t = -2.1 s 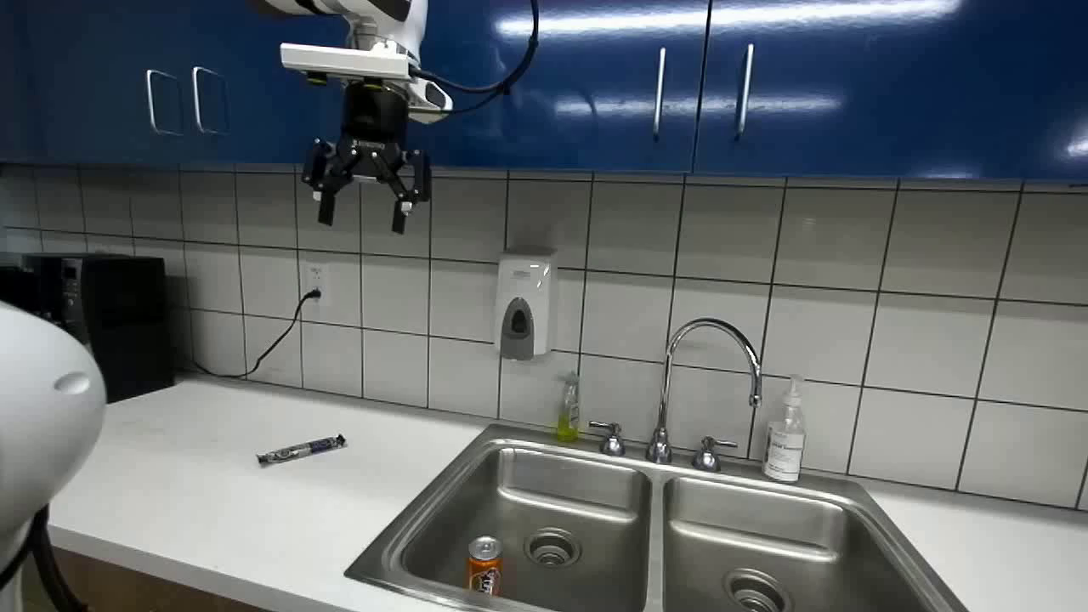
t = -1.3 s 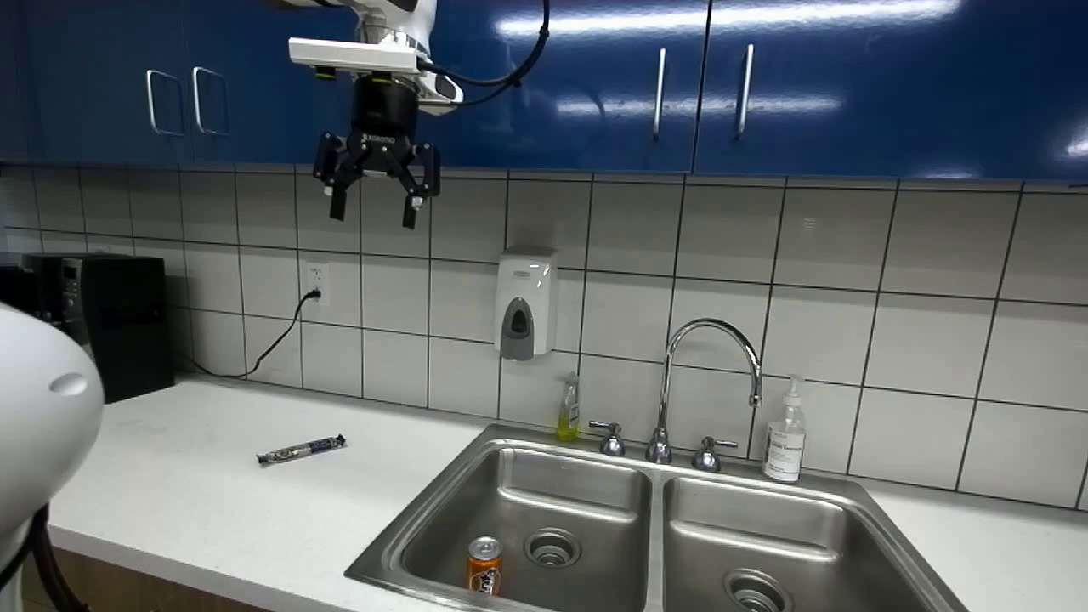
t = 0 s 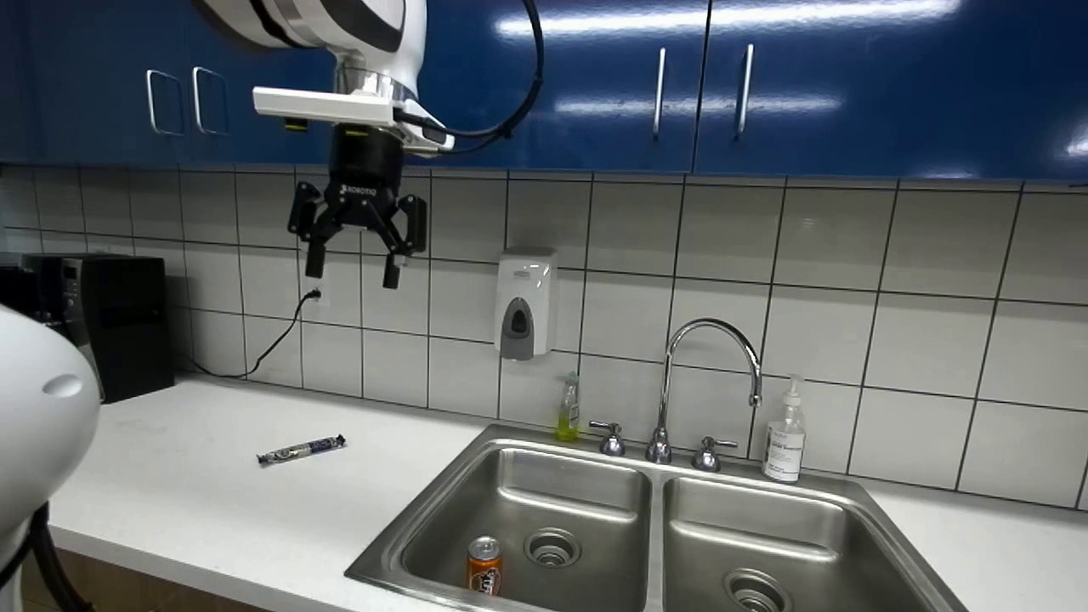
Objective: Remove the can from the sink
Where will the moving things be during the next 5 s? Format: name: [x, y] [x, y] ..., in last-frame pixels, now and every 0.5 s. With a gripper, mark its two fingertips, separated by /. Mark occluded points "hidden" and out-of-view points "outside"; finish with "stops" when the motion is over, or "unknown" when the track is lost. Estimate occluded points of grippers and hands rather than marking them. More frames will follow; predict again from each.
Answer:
gripper: [391, 288]/[318, 278] [422, 342]/[357, 332] [452, 389]/[392, 379] [471, 438]/[415, 428] [490, 478]/[436, 468] [502, 505]/[450, 495] [506, 532]/[455, 522] [507, 550]/[457, 539] [506, 563]/[456, 552] [503, 573]/[453, 562] [502, 575]/[453, 564]

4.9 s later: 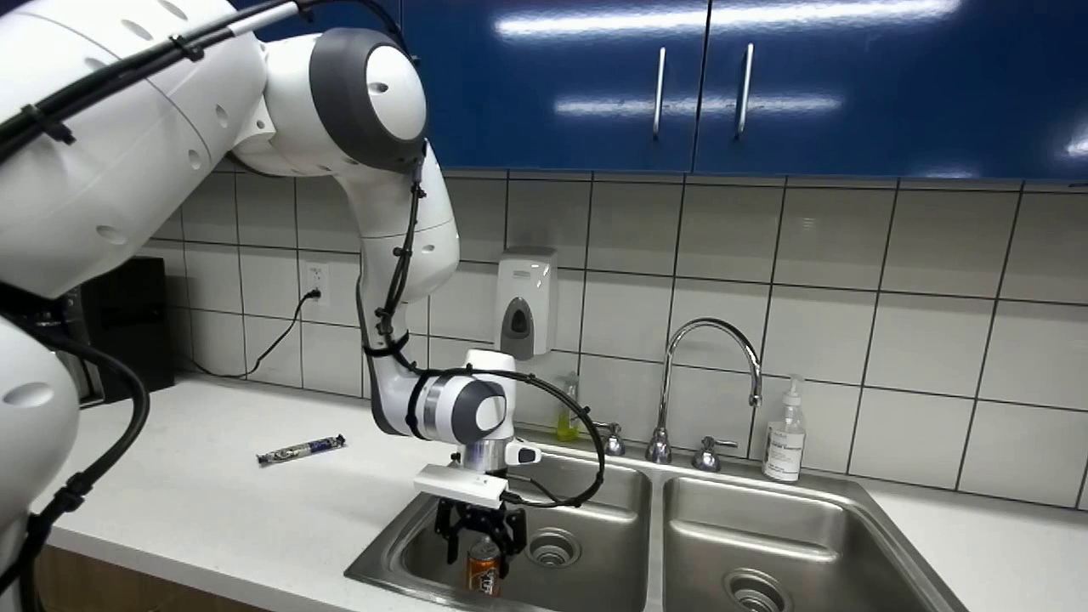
orange soda can: [484, 571] [484, 571] [484, 571] [482, 569] [484, 553] [478, 506] [458, 472] [429, 453] [391, 455] [353, 457] [322, 464]
gripper: [503, 575]/[453, 564] [504, 572]/[456, 561] [502, 573]/[460, 563] [500, 575]/[468, 567] [501, 550]/[471, 543] [496, 503]/[464, 497] [478, 467]/[445, 462] [449, 448]/[414, 446] [405, 445]/[369, 443] [365, 446]/[328, 444] [342, 458]/[303, 457]

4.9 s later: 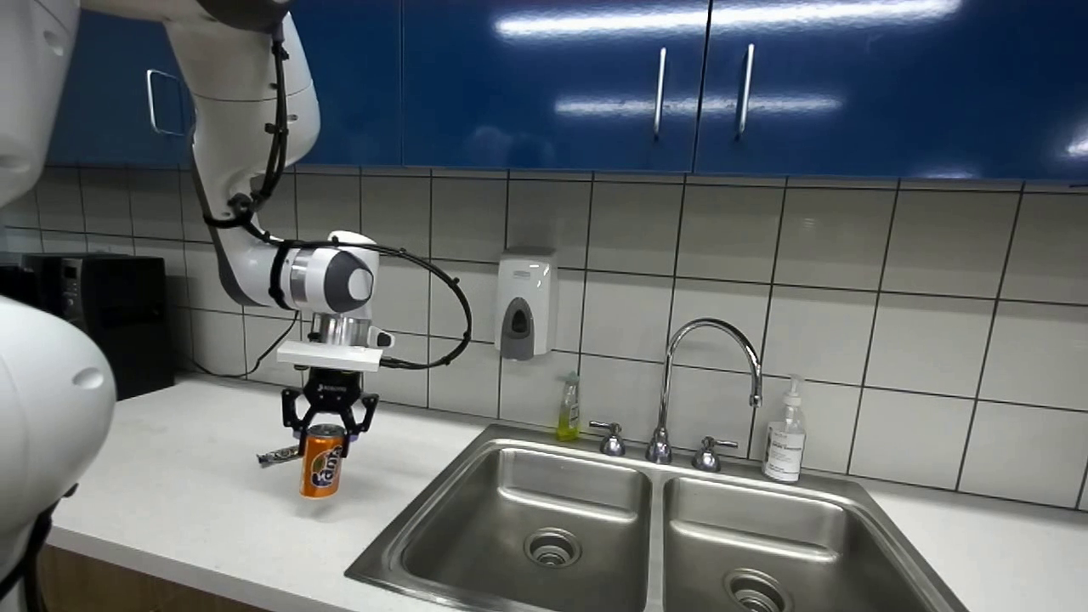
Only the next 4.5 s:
orange soda can: [323, 462] [315, 474] [311, 486] stops
gripper: [344, 456]/[305, 454] [337, 467]/[299, 466] [332, 479]/[293, 478] [334, 478]/[290, 478] [345, 465]/[288, 464] [352, 444]/[297, 443] [366, 429]/[312, 427] [376, 427]/[321, 424] [385, 430]/[327, 426] [388, 419]/[329, 415]

